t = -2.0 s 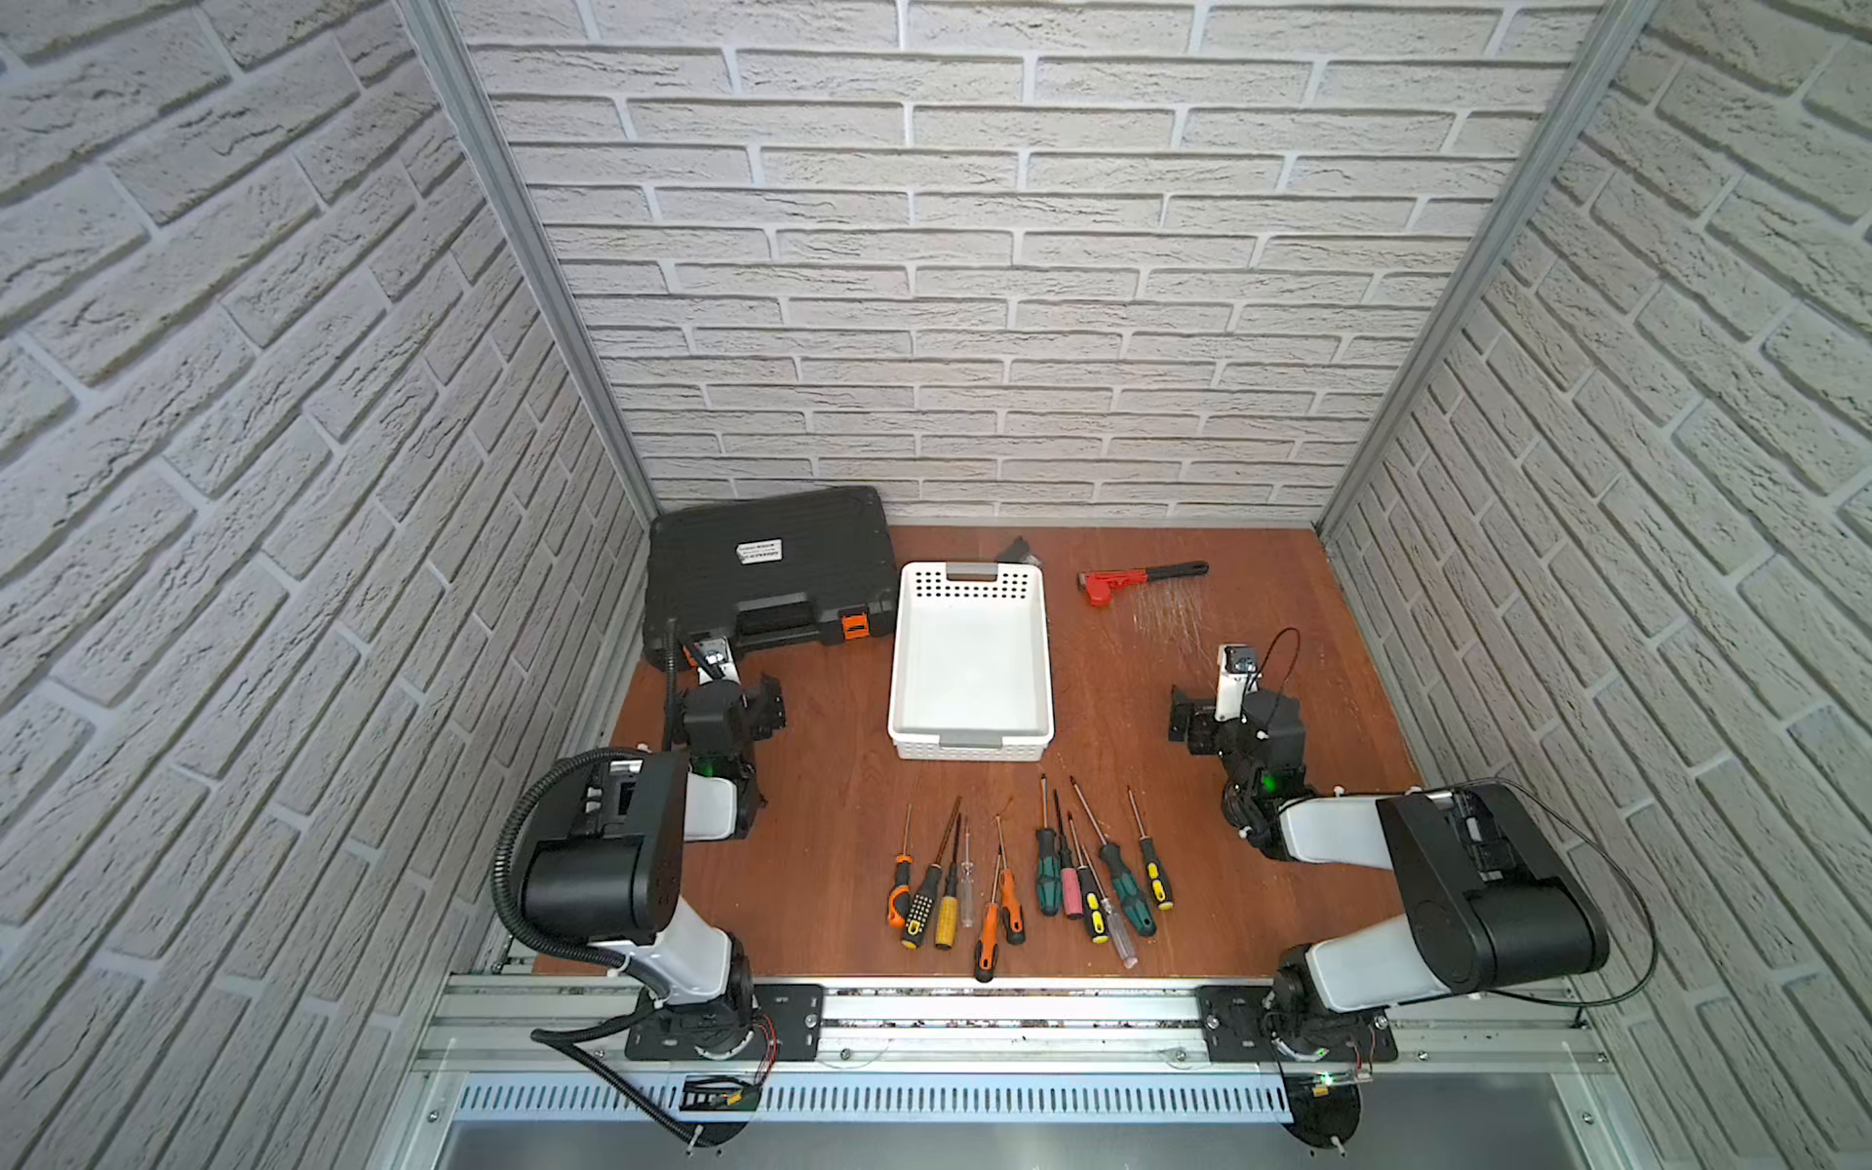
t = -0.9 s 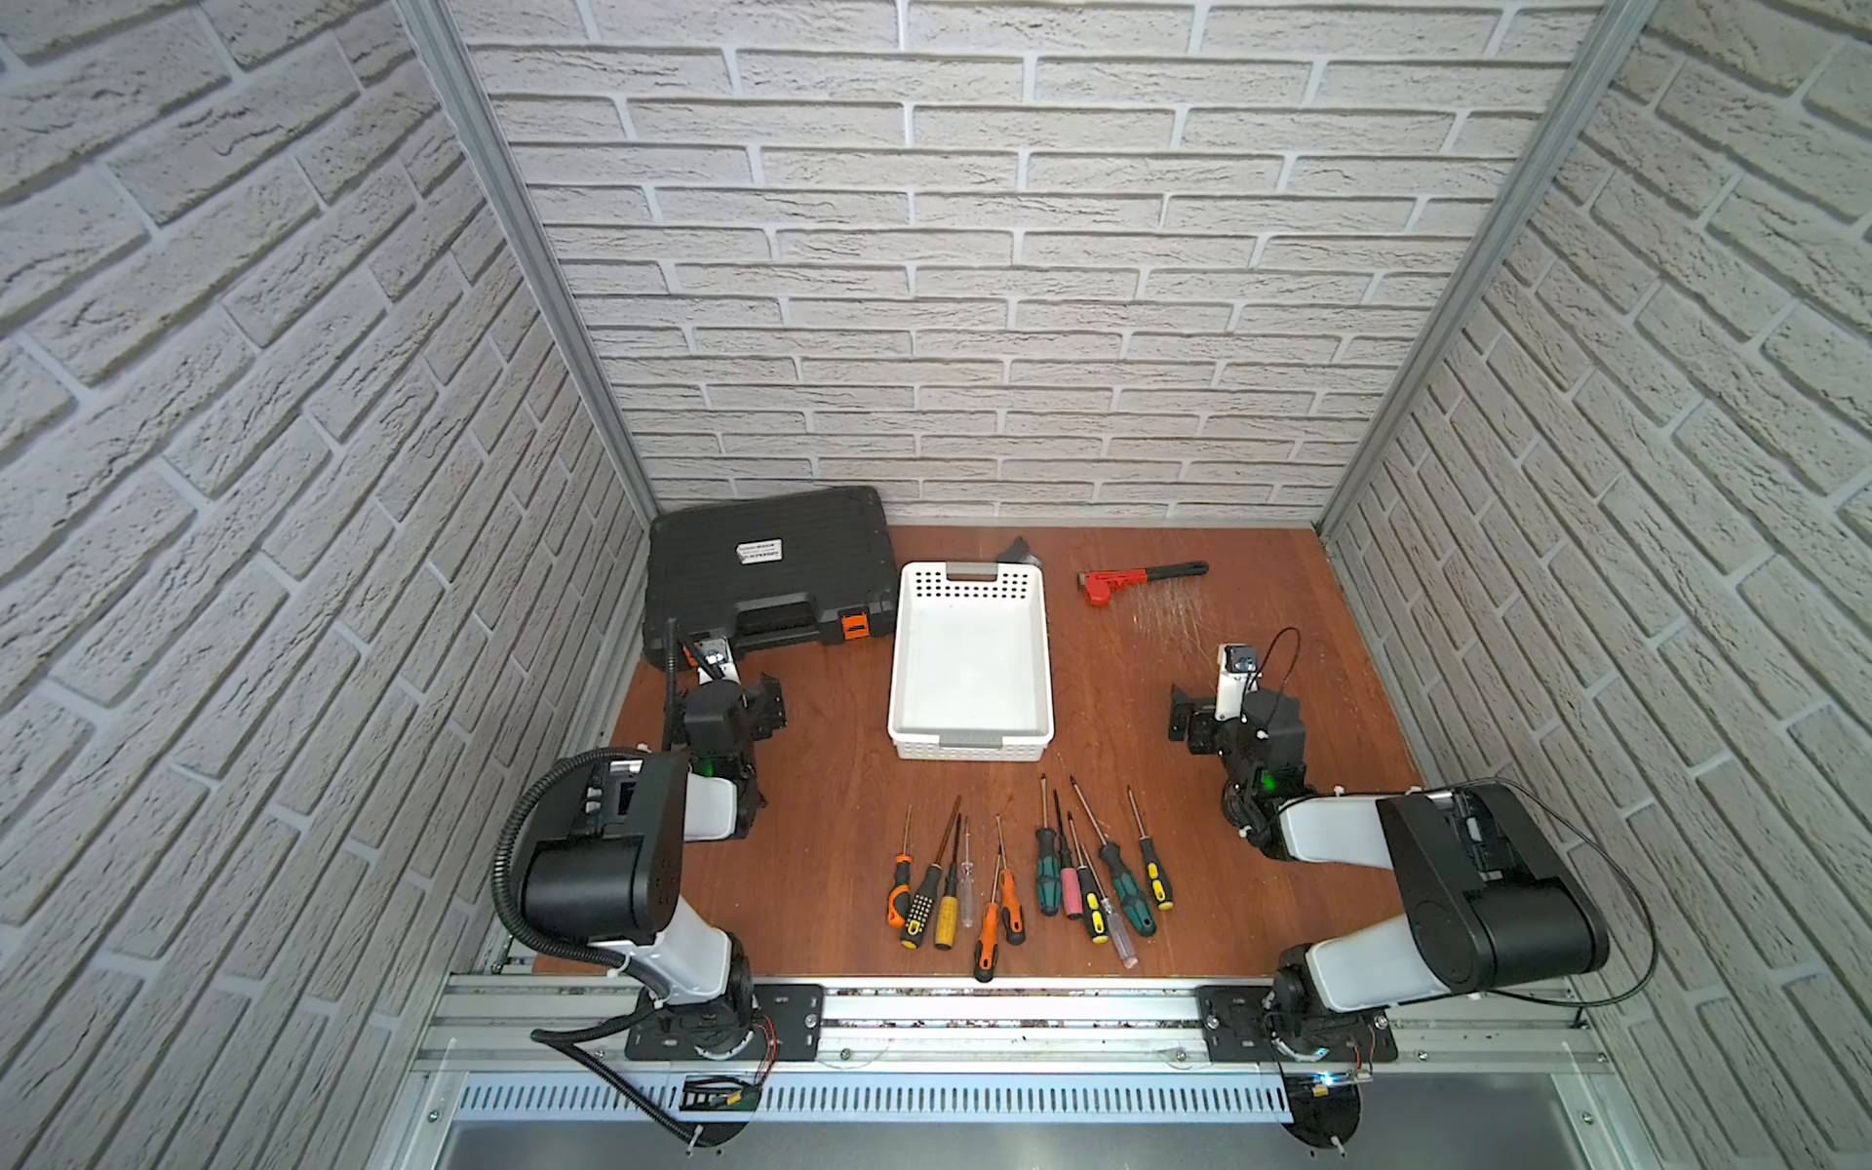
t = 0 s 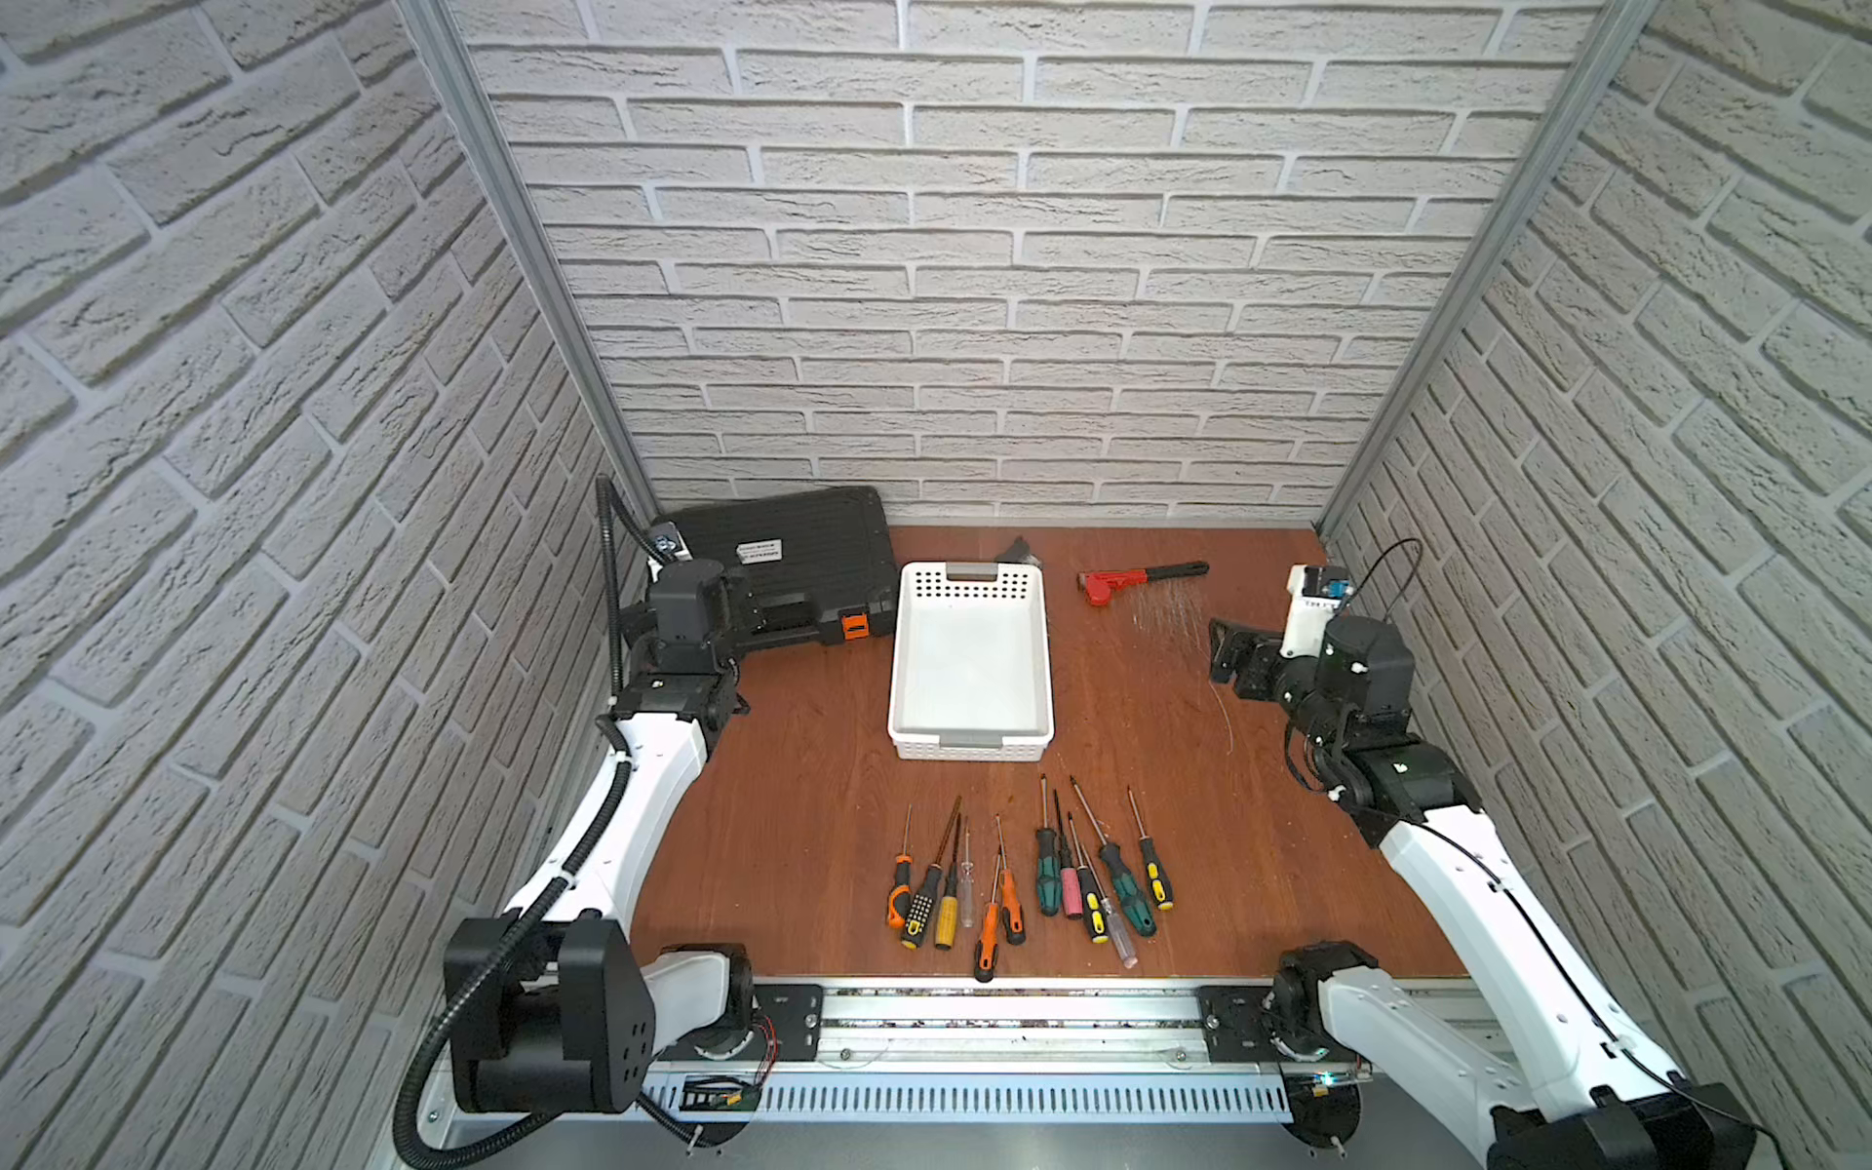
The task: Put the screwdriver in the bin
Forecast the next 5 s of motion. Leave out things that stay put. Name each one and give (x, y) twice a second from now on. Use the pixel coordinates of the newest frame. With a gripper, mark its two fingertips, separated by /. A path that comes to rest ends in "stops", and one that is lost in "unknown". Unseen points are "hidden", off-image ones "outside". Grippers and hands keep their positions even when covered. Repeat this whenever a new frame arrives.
black and yellow slim screwdriver: (1150, 860) (1150, 860) (1150, 860) (1152, 860) (1164, 851) (1059, 649) (948, 667) stops
left gripper: (743, 591)/(752, 632) (831, 668)/(837, 720) (837, 689)/(840, 736) (828, 696)/(834, 740) (828, 696)/(834, 740) (845, 705)/(851, 749) (851, 722)/(857, 763) (856, 734)/(866, 777) (859, 754)/(871, 798) (883, 822)/(898, 854) (872, 892)/(907, 889)
right gripper: (1214, 626)/(1214, 676) (1140, 815)/(1173, 827) (1135, 863)/(1173, 864) (1141, 872)/(1167, 872) (1152, 863)/(1179, 863) (1047, 661)/(1073, 661) (939, 673)/(965, 673) (932, 680)/(956, 680) (926, 677)/(958, 679) (936, 623)/(971, 632) (983, 699)/(1015, 711)

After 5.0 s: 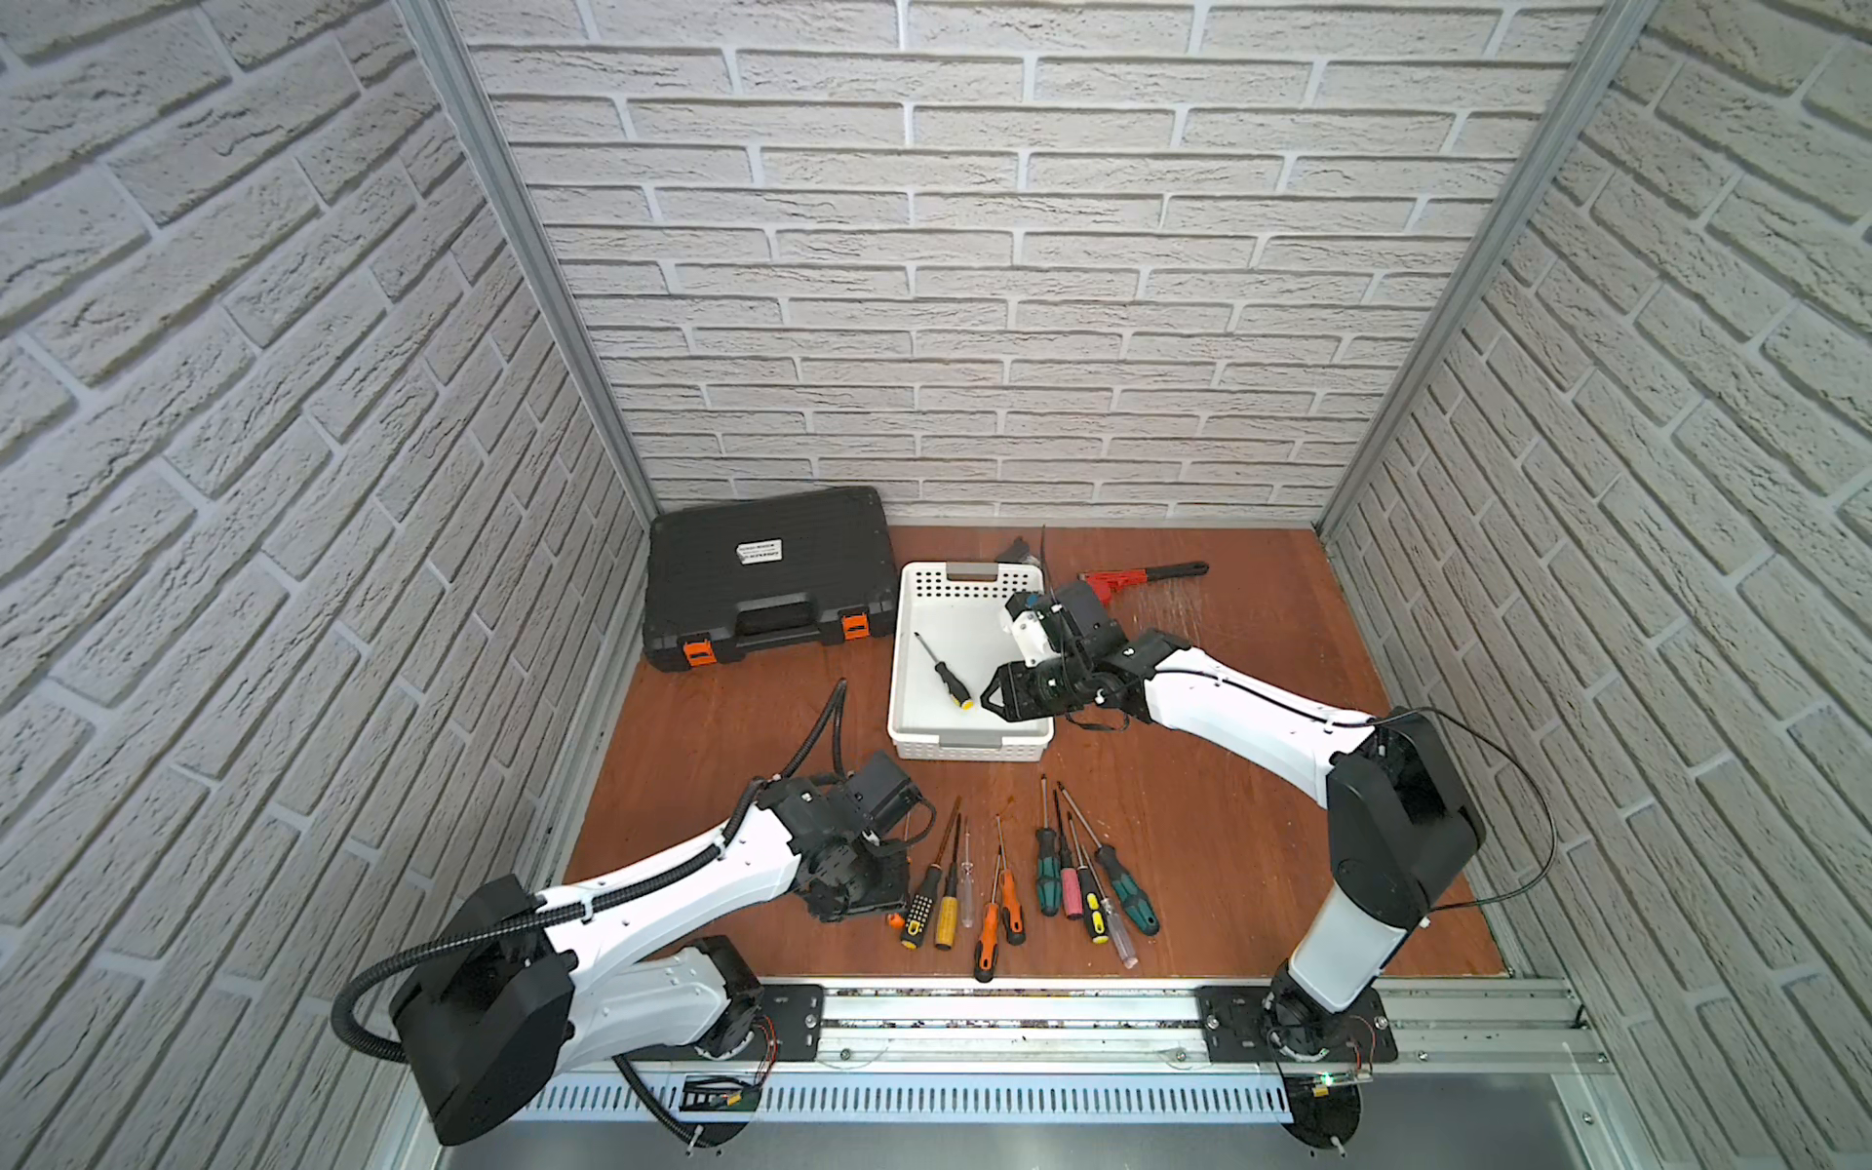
short orange and black screwdriver: (898, 886) (898, 886) (880, 880) (854, 828) (894, 675) (925, 663) (928, 670) (933, 670) (950, 673) stops
left gripper: (872, 892)/(907, 889) (880, 892)/(913, 892) (866, 890)/(893, 890) (842, 843)/(868, 843) (882, 689)/(908, 689) (913, 675)/(937, 675) (916, 682)/(943, 682) (917, 680)/(949, 680) (921, 670)/(959, 670) (883, 749)/(916, 749) (868, 773)/(900, 773)
right gripper: (983, 699)/(1015, 711) (986, 690)/(1018, 702) (986, 693)/(1018, 705) (989, 689)/(1021, 702) (1006, 675)/(1038, 696) (1025, 694)/(1058, 720) (1021, 703)/(1054, 725) (1029, 718)/(1064, 738) (1054, 722)/(1089, 745) (1090, 816)/(1125, 830) (1099, 867)/(1137, 865)

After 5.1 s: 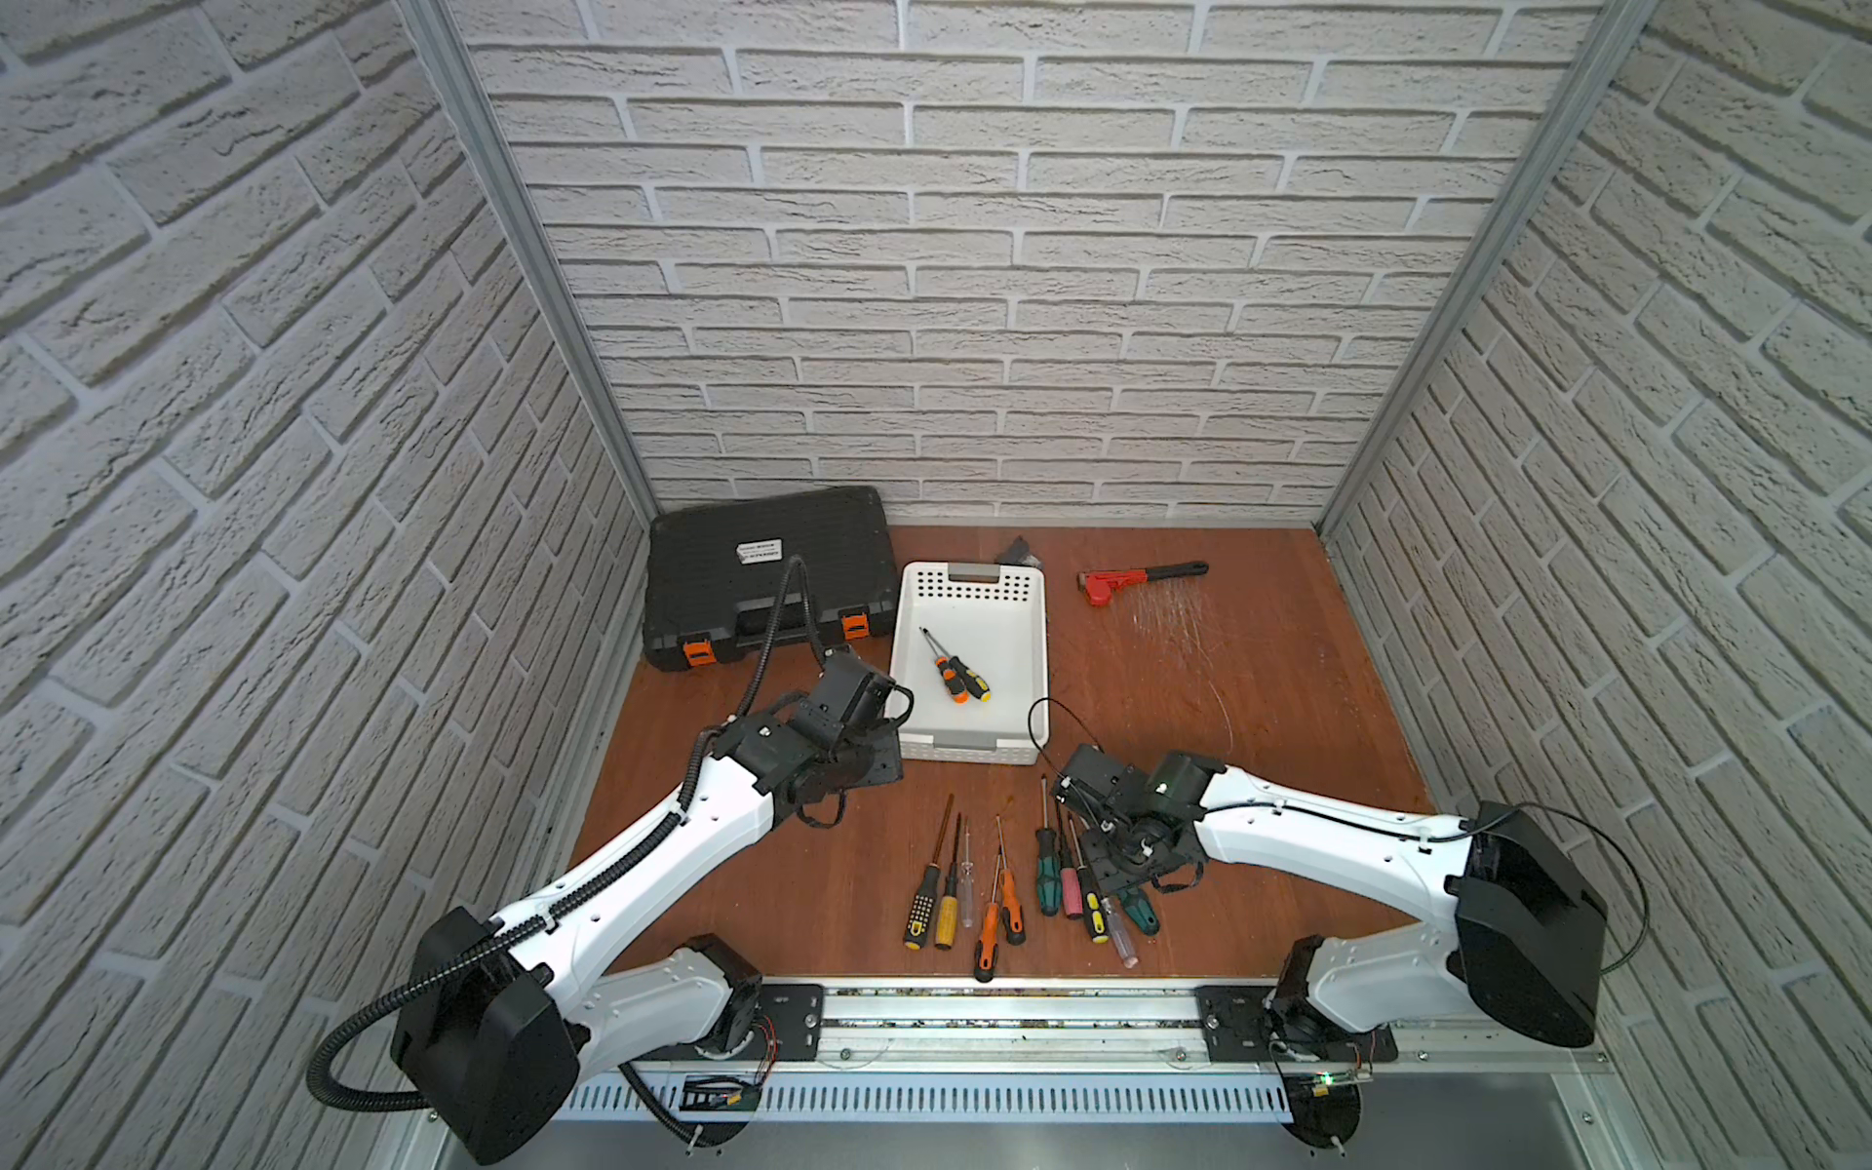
large green screwdriver: (1117, 872) (1119, 872) (1125, 872) (1110, 805) (1072, 700) (1019, 678) (996, 673) stops
left gripper: (866, 775)/(898, 775) (864, 779)/(896, 779) (860, 779)/(892, 779) (846, 779)/(879, 778) (828, 782)/(860, 779) (816, 789)/(848, 784) (809, 794)/(841, 788) (807, 796)/(839, 790) (824, 805)/(856, 797) (854, 822)/(886, 810) (901, 901)/(939, 895)
right gripper: (1100, 875)/(1138, 869) (1106, 877)/(1136, 871) (1112, 871)/(1140, 867) (1097, 801)/(1125, 800) (1060, 699)/(1086, 699) (1005, 671)/(1032, 667) (981, 666)/(1008, 660) (981, 671)/(1012, 665) (978, 661)/(1013, 658) (974, 643)/(1009, 646) (1006, 737)/(1038, 758)

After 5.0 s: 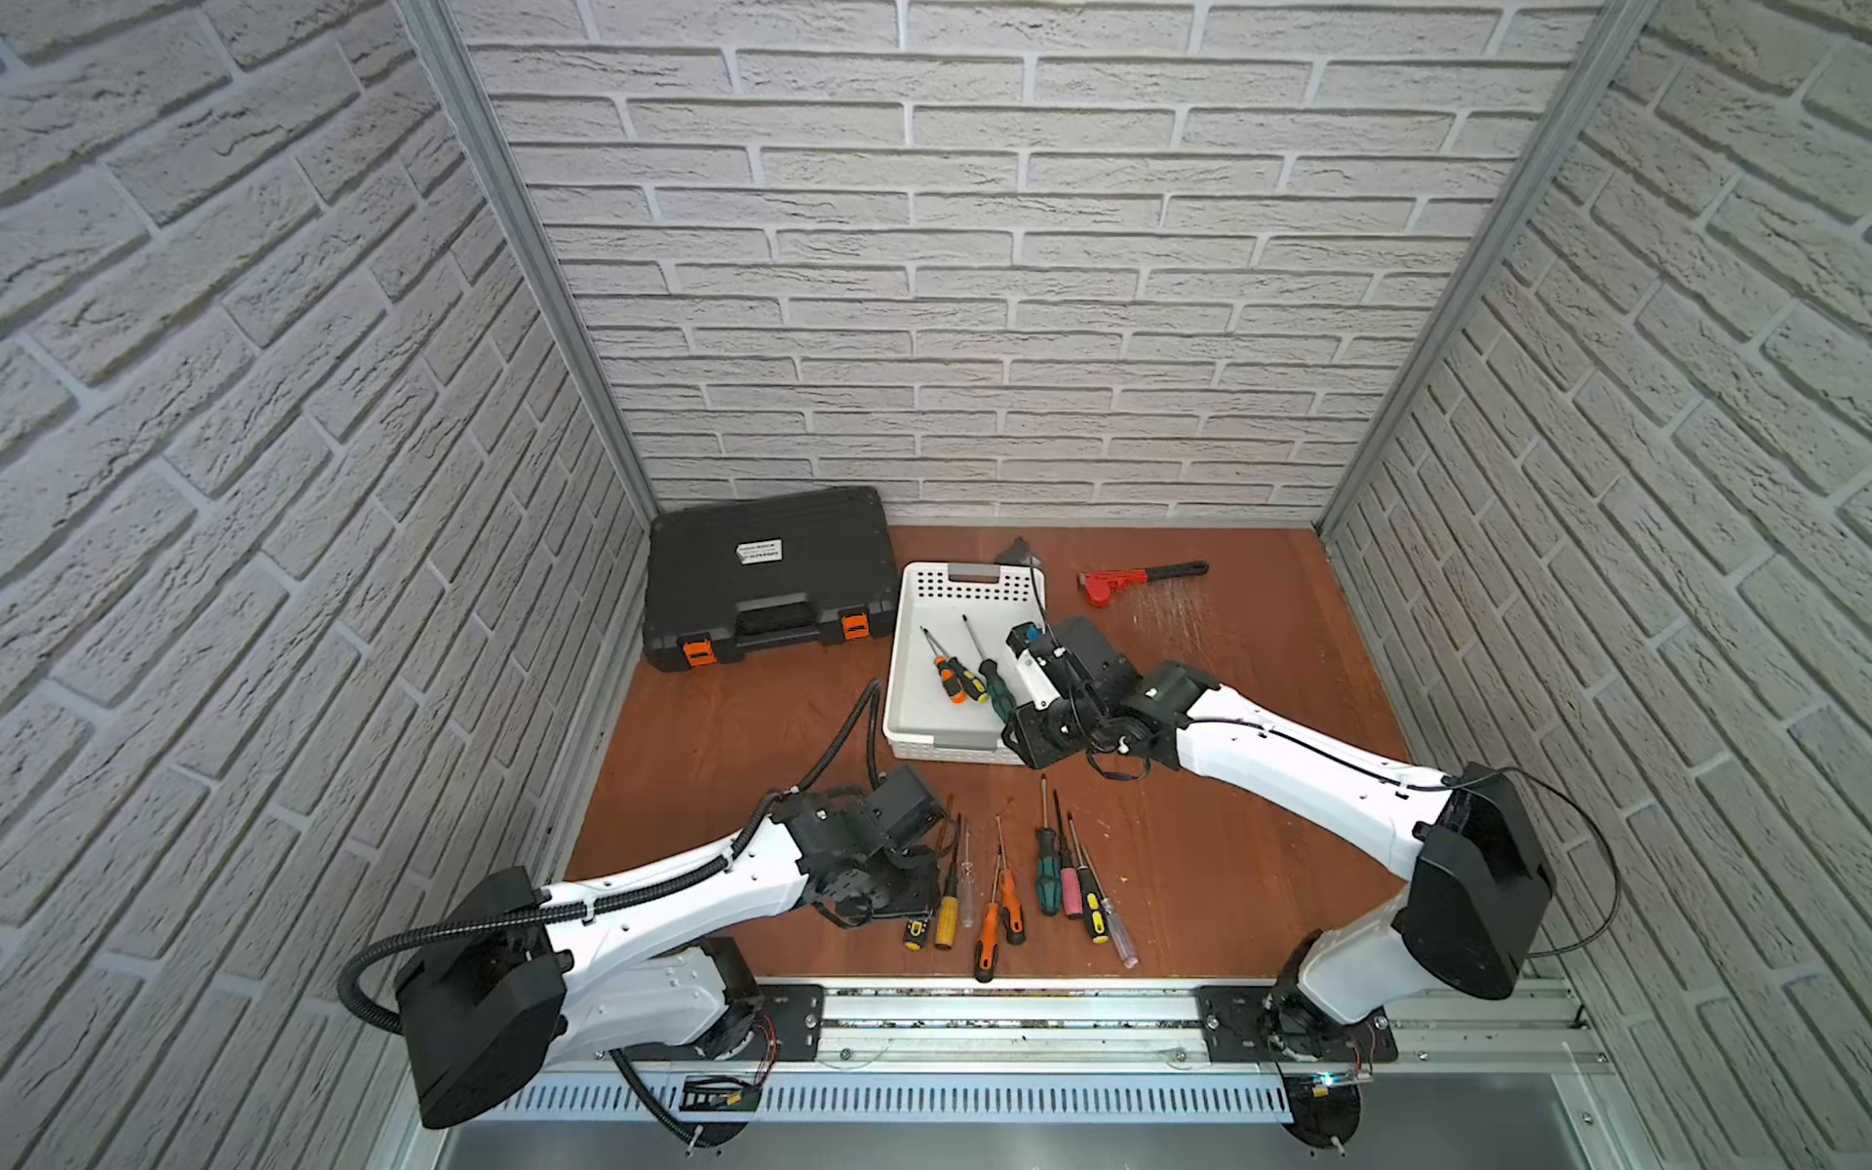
black screwdriver with yellow dots: (927, 886) (924, 886) (904, 881) (897, 818) (909, 671) (921, 664) stops
left gripper: (901, 901)/(939, 895) (907, 901)/(936, 901) (889, 906)/(916, 906) (883, 850)/(909, 850) (897, 700)/(923, 700) (910, 687)/(936, 687) (911, 689)/(942, 689) (911, 697)/(946, 697) (908, 729)/(943, 729) (904, 760)/(940, 760) (900, 760)/(935, 760)
right gripper: (1006, 737)/(1038, 758) (1012, 731)/(1044, 752) (1012, 733)/(1044, 754) (1011, 731)/(1043, 751) (1009, 723)/(1042, 743) (1014, 731)/(1047, 753) (1025, 744)/(1057, 768) (1043, 772)/(1076, 793) (1070, 821)/(1104, 837) (1097, 871)/(1132, 880) (1102, 911)/(1137, 912)

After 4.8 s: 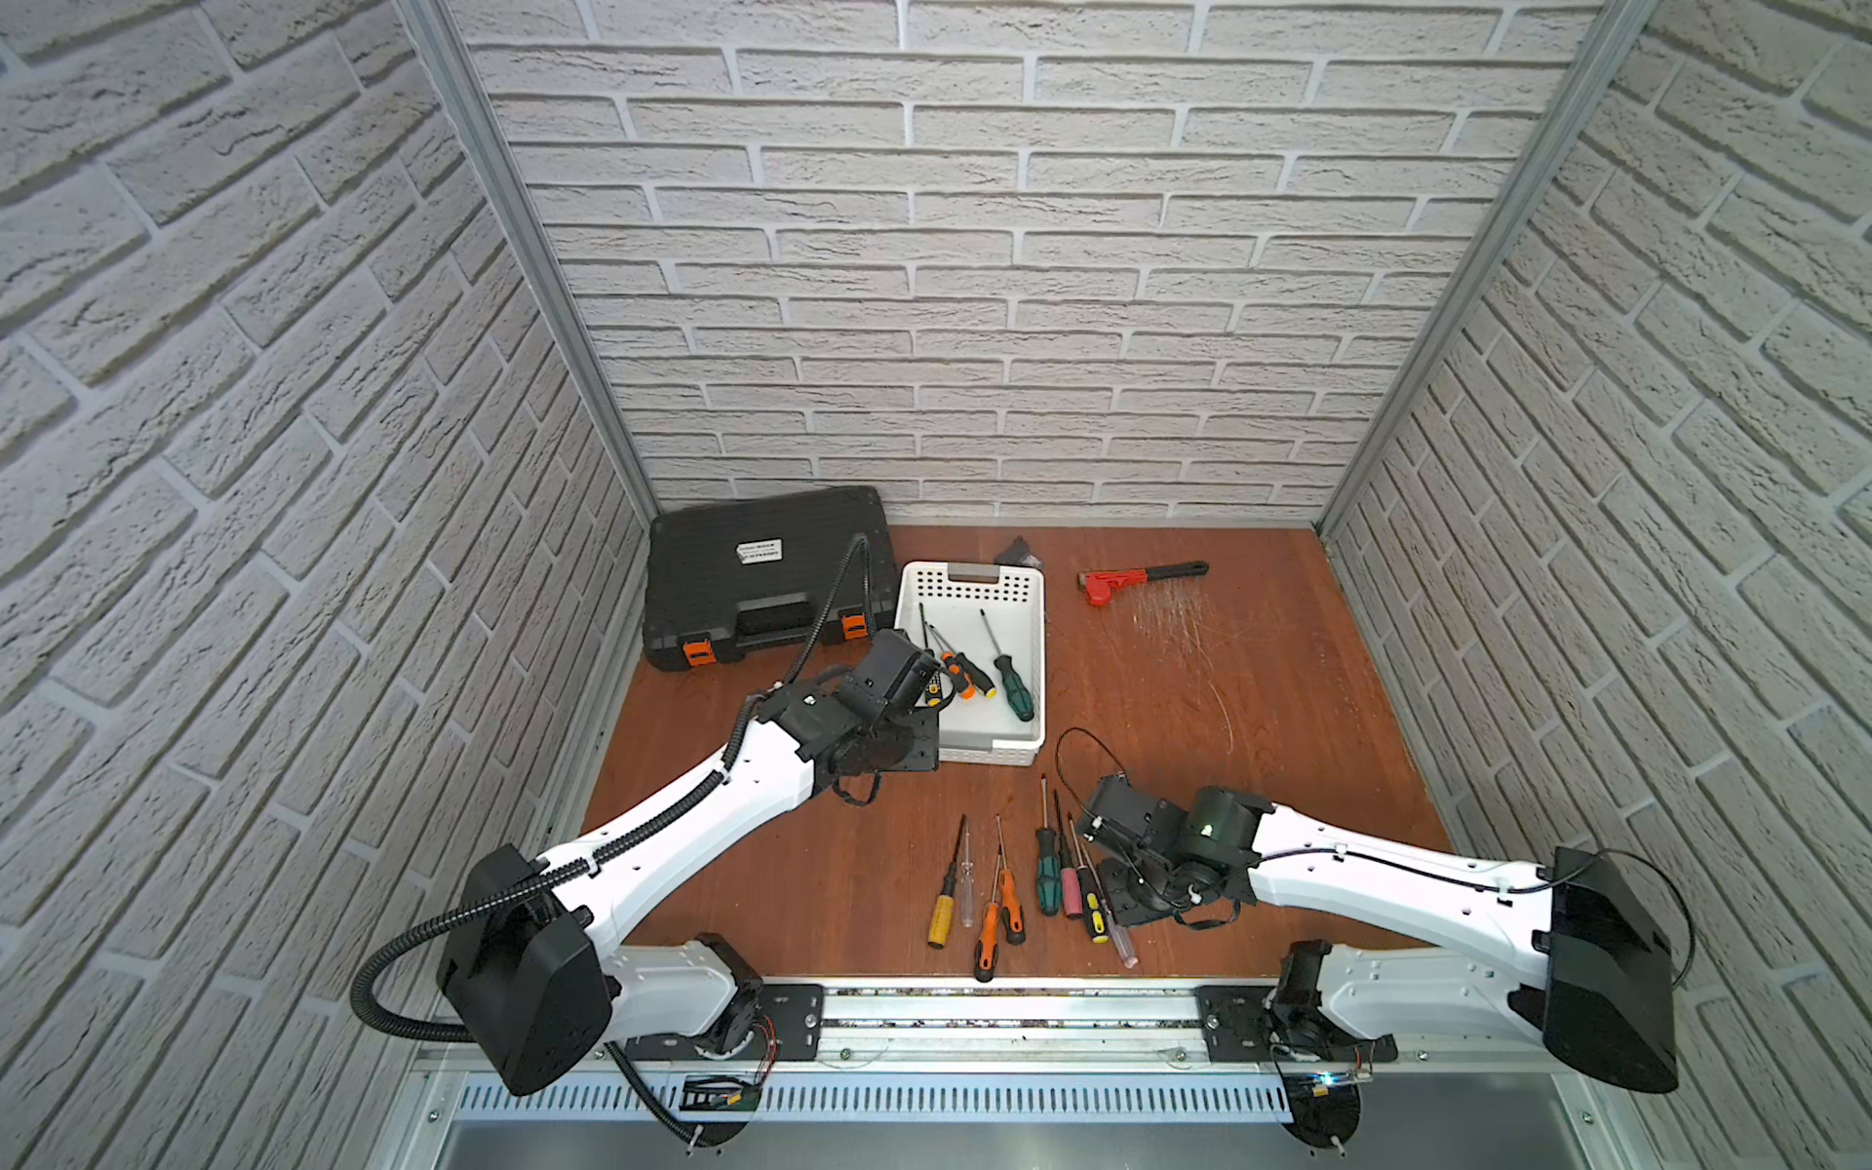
clear-handled screwdriver: (1112, 916) (1112, 916) (1124, 910) (1129, 901) (1088, 708) (983, 679) (948, 676) (950, 674) (948, 690) stops
left gripper: (901, 760)/(936, 760) (898, 760)/(933, 760) (893, 758)/(928, 758) (880, 755)/(916, 755) (854, 769)/(889, 763) (839, 789)/(874, 783) (834, 796)/(869, 790) (840, 800)/(875, 792) (856, 831)/(889, 825) (919, 904)/(954, 897) (924, 906)/(959, 906)
right gripper: (1103, 904)/(1138, 907) (1100, 924)/(1135, 921) (1115, 927)/(1143, 921) (1120, 921)/(1147, 918) (1076, 731)/(1103, 731) (971, 696)/(998, 696) (936, 682)/(962, 682) (939, 678)/(969, 678) (944, 670)/(979, 674) (1012, 706)/(1044, 723) (1028, 726)/(1060, 743)

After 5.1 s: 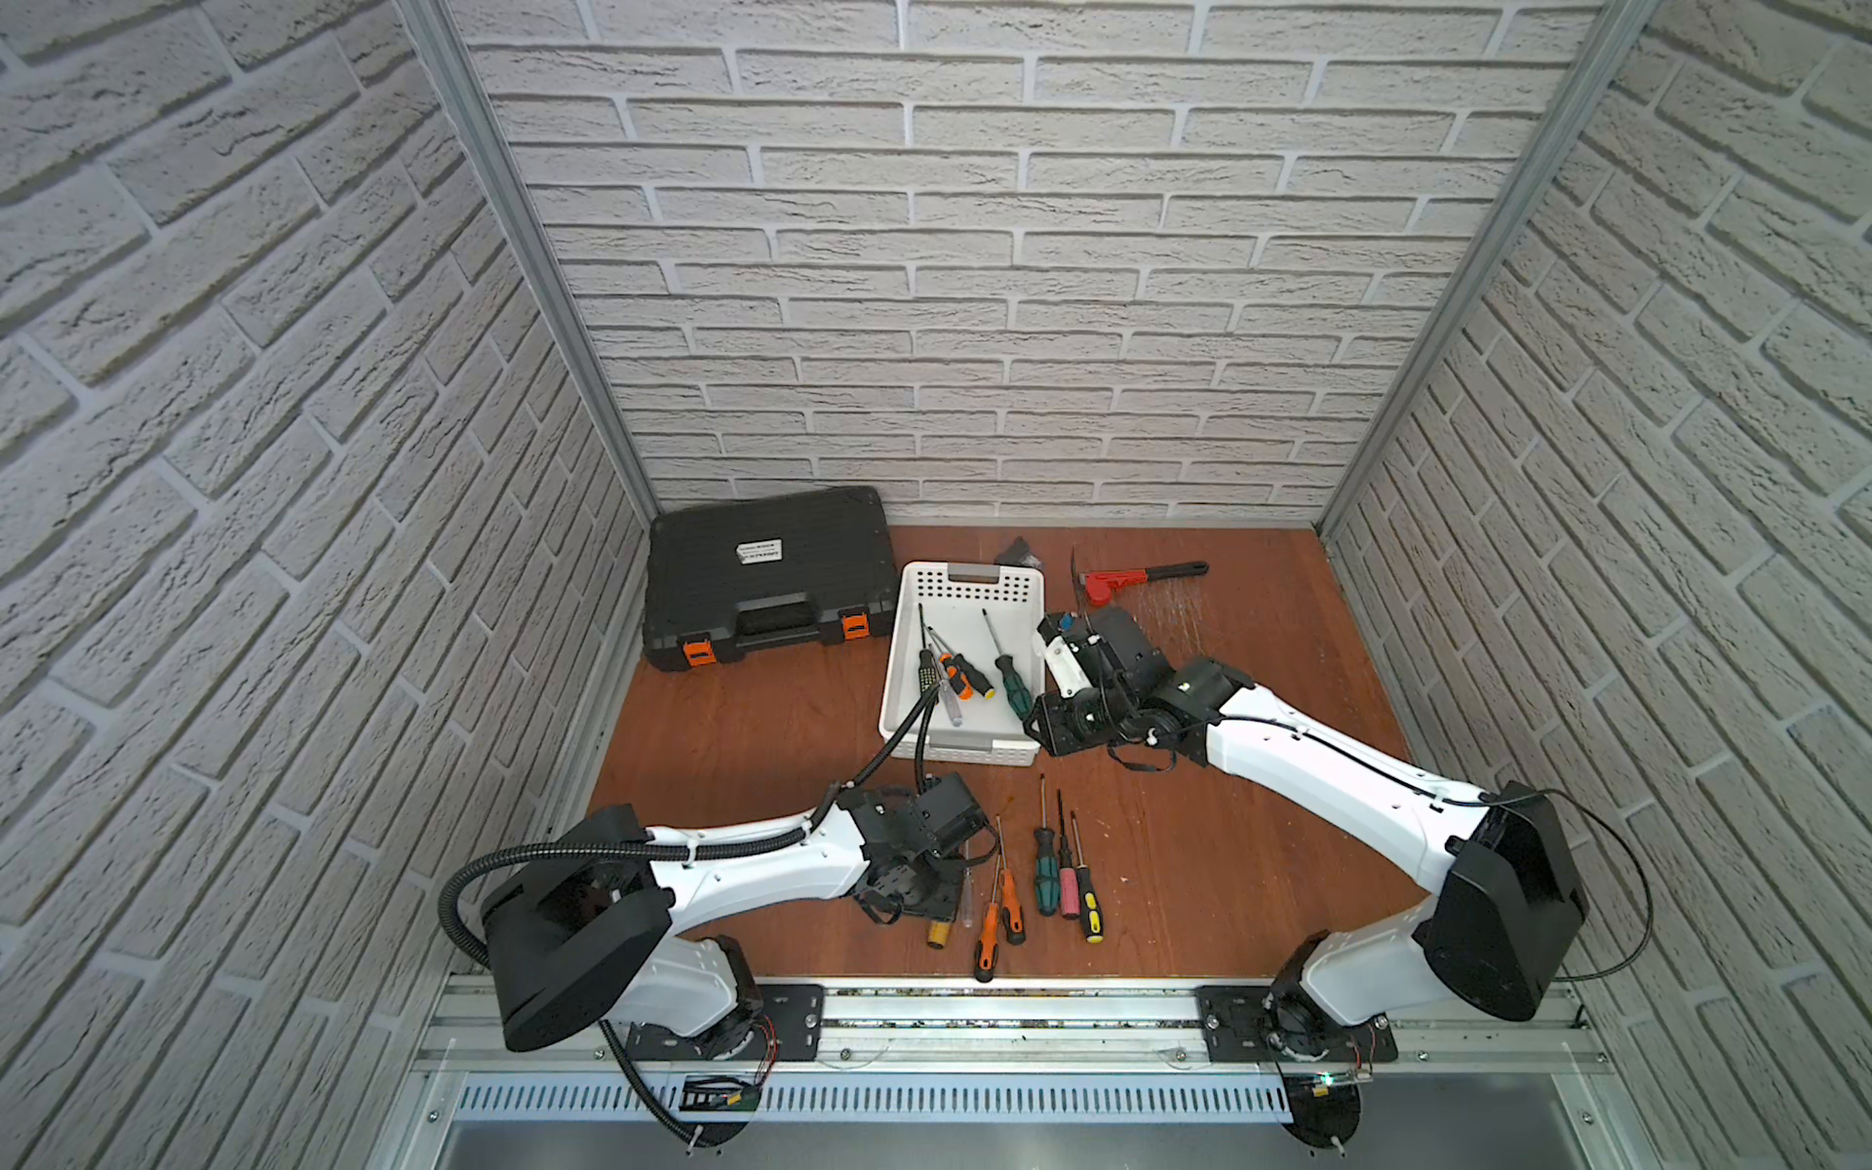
yellow-handled screwdriver: (945, 895) (941, 895) (926, 895) (912, 758) (922, 675) (928, 672) stops
left gripper: (924, 907)/(959, 907) (924, 911)/(953, 911) (914, 913)/(940, 913) (900, 777)/(927, 777) (911, 687)/(936, 687) (916, 677)/(942, 677) (916, 681)/(950, 681) (905, 669)/(941, 666) (901, 791)/(936, 791) (892, 810)/(927, 810) (892, 810)/(927, 810)
right gripper: (1030, 728)/(1062, 746) (1027, 735)/(1060, 752) (1024, 737)/(1056, 755) (1022, 731)/(1054, 751) (1026, 728)/(1058, 750) (1033, 731)/(1065, 754) (1035, 736)/(1067, 760) (1043, 740)/(1075, 763) (1072, 847)/(1107, 857) (1071, 892)/(1106, 895) (1076, 901)/(1106, 901)

